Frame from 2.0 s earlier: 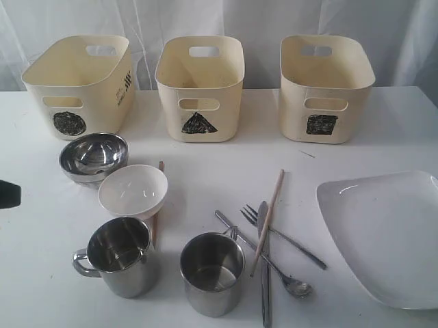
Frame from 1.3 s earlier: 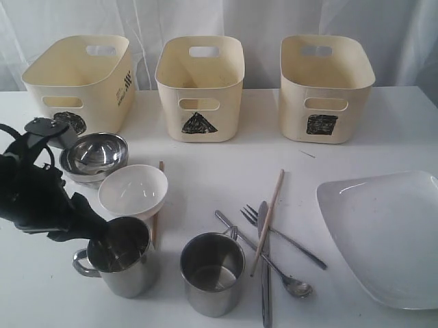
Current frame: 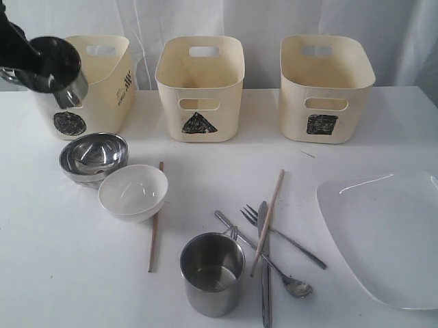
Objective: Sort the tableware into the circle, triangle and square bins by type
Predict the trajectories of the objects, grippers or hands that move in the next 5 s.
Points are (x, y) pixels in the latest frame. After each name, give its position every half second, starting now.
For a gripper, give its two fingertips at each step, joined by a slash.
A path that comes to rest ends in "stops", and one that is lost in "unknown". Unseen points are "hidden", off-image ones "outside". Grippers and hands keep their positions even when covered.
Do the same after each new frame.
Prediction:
steel mug: (55, 72) (56, 32) (79, 81) (86, 78) hidden hidden (86, 78) (86, 78) hidden (86, 78) (86, 78)
steel mug: (212, 273) (212, 273) (212, 273) (212, 273) (212, 273) (212, 273) (212, 273) (207, 274) (181, 150) (55, 44) (50, 74)
robot's left gripper: outside outside (59, 5)/(77, 8) (89, 9)/(108, 14) (178, 132)/(204, 144) (216, 165)/(245, 184) (208, 186)/(236, 205) (216, 204)/(232, 216) (193, 78)/(199, 83) outside outside

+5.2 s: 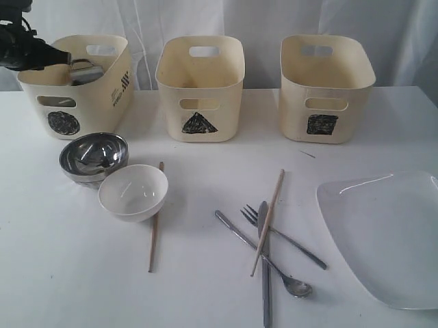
steel bowl: (94, 160) (94, 160) (94, 160) (94, 160) (90, 160) (84, 159) (61, 92) (47, 44) (57, 56) (62, 73) (65, 74)
robot's left gripper: (52, 5)/(71, 6) outside (29, 86)/(64, 82) (56, 106)/(88, 103) (77, 109)/(106, 107) (79, 129)/(106, 127) (66, 102)/(75, 102) outside (45, 3)/(53, 3) outside (48, 11)/(72, 12)

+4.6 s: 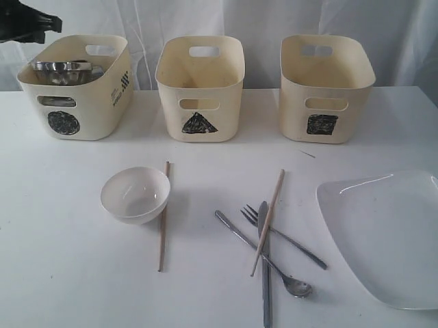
steel bowl: (63, 74) (66, 74) (66, 75) (67, 75) (68, 75) (68, 75) (68, 75) (71, 69) (74, 63) stops
white bowl: (136, 195) (136, 195) (136, 195) (136, 195) (130, 182) (104, 114) (70, 44) (72, 51) (81, 72) stops
robot's left gripper: outside (57, 38)/(81, 40) (82, 109)/(111, 113) (103, 131)/(137, 138) (119, 151)/(151, 157) (119, 110)/(128, 112) outside outside outside outside outside

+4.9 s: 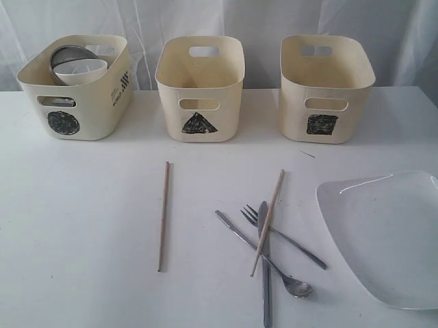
robot's right gripper: outside outside outside outside outside outside outside outside outside (411, 311)/outside (300, 223)/(331, 206)

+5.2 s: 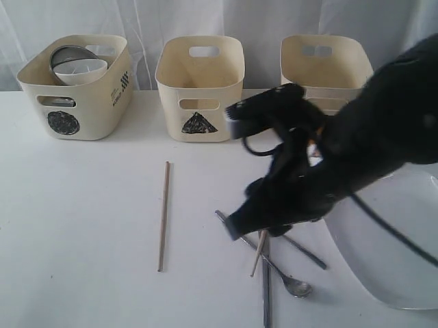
wooden chopstick: (164, 217) (164, 217) (164, 217) (164, 217) (174, 196) (205, 135) (235, 74) (238, 55) (215, 75) (193, 94) (192, 95)
robot's right gripper: (251, 225)/(280, 205) (170, 223)/(203, 211) (143, 210)/(170, 202) (145, 210)/(173, 204) (154, 224)/(180, 218) (158, 211)/(161, 210) (206, 67)/(209, 69) (237, 37)/(240, 39) (218, 42)/(224, 45) (237, 59)/(253, 62) (273, 188)/(292, 192)

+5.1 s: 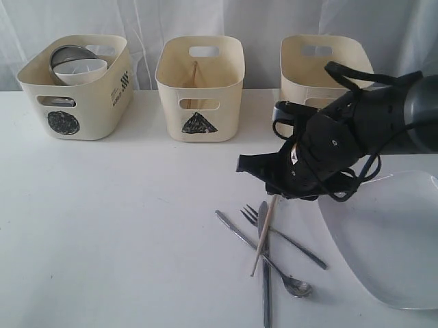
wooden chopstick: (268, 223) (268, 223) (265, 216) (258, 198) (250, 169) (235, 99) (222, 44) (219, 58) (217, 85) (213, 88) (209, 90)
robot's right gripper: (269, 189)/(288, 193) (262, 186)/(283, 191) (267, 192)/(287, 197) (278, 197)/(282, 198) (233, 101)/(238, 102) (254, 16)/(258, 20) (233, 1)/(236, 3) (226, 16)/(231, 19) (239, 39)/(248, 40) (259, 147)/(267, 141) (239, 217)/(248, 202)

